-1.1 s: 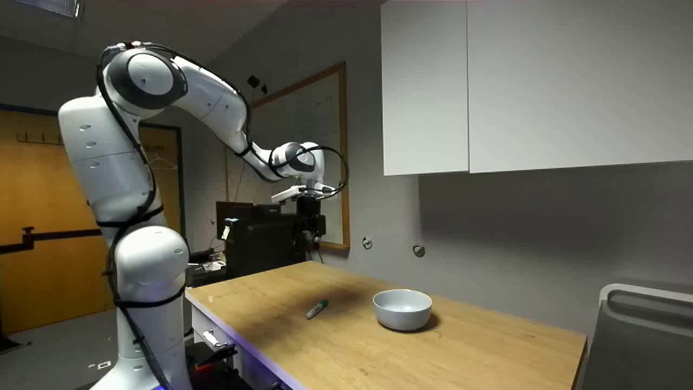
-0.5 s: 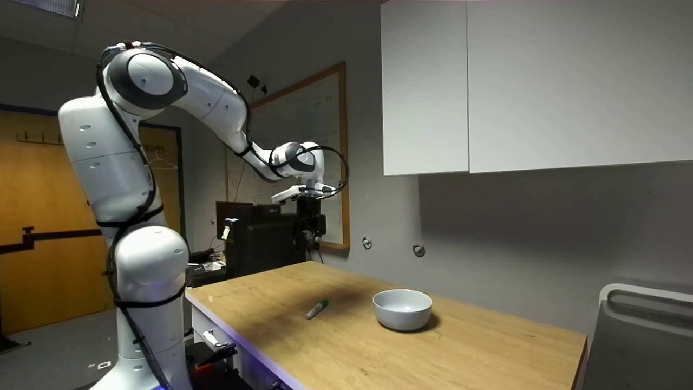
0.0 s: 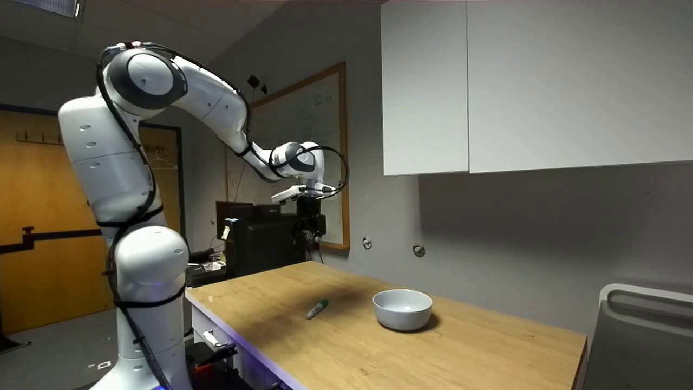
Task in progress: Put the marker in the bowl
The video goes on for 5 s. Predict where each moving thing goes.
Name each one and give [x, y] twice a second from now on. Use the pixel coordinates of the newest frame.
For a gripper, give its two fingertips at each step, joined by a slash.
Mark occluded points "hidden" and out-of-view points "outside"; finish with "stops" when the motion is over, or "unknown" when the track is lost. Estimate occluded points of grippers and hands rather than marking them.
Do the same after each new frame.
gripper: [316, 249]/[299, 252] [318, 251]/[301, 253] [325, 268]/[306, 267] [324, 290]/[304, 284] [327, 301]/[306, 295] [329, 307]/[309, 299] [328, 310]/[313, 304] [326, 300]/[323, 299] [331, 285]/[325, 284] [321, 292]/[311, 285] [320, 306]/[308, 297]

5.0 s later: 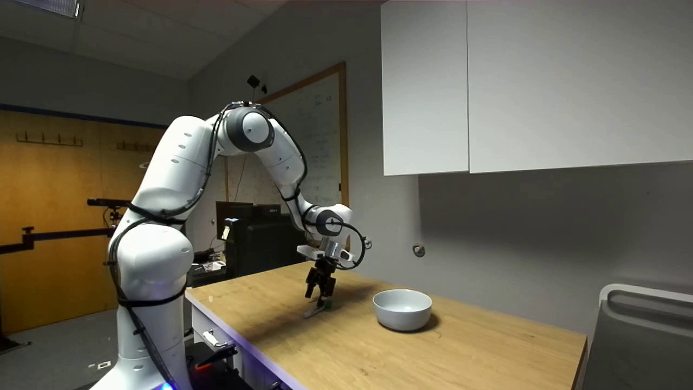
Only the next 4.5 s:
green-capped marker: [319, 309] [318, 309] [316, 308] [318, 286] [332, 252] [360, 247] [380, 260] [386, 273] [393, 286] [396, 294]
gripper: [320, 306]/[308, 297] [314, 314]/[306, 308] [308, 312]/[306, 310] [311, 294]/[308, 293] [330, 256]/[327, 256] [359, 252]/[355, 253] [381, 266]/[376, 266] [395, 277]/[389, 277] [400, 294]/[392, 292] [407, 290]/[384, 287]

